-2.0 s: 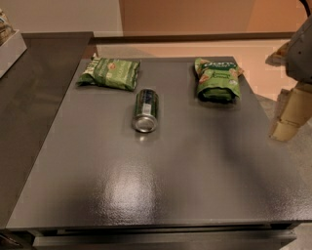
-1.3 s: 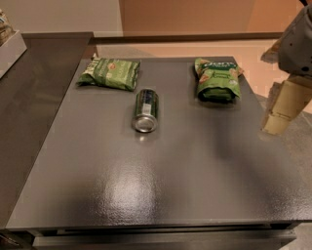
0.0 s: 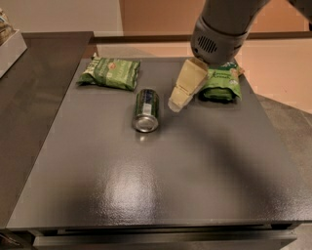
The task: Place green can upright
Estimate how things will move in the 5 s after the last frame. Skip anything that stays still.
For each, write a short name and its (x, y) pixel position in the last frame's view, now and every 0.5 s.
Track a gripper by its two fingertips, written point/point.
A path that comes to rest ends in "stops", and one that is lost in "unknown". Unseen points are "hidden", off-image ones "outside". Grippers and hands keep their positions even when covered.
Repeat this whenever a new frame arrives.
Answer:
robot gripper: (173, 109)/(225, 62) (158, 104)/(219, 72) (148, 100)/(216, 79) (142, 95)/(212, 79) (136, 93)/(207, 81) (131, 92)/(202, 83) (126, 91)/(197, 85) (123, 92)/(194, 91) (119, 97)/(189, 97) (116, 101)/(185, 101) (124, 106)/(171, 106)

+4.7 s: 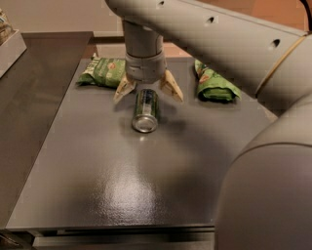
green can: (146, 110) (146, 110) (146, 109) (146, 104) (149, 95) (152, 88) (151, 84) (150, 80) (146, 75) (143, 73) (141, 72)
robot gripper: (115, 103)/(182, 102) (128, 108)/(166, 108) (132, 110)/(160, 110) (132, 105)/(160, 105) (135, 95)/(163, 95) (136, 88)/(166, 88) (136, 86)/(160, 84) (134, 82)/(151, 78) (131, 75)/(142, 71) (129, 72)/(139, 68) (127, 72)/(138, 68)

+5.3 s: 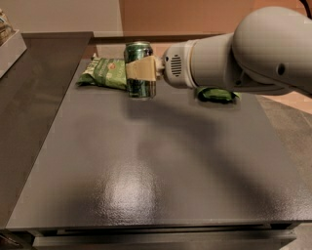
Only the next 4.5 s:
green can: (140, 71) (139, 72) (139, 76) (141, 82) (144, 90) (147, 97) (149, 103) (151, 106) (153, 108) (152, 113)
robot gripper: (126, 71)/(137, 67) (126, 73)/(138, 67) (128, 81)/(140, 70) (132, 90)/(143, 75) (136, 98)/(146, 82) (140, 105)/(150, 89) (142, 110)/(153, 95) (144, 114)/(155, 99) (146, 116)/(156, 101) (144, 132)/(168, 92)

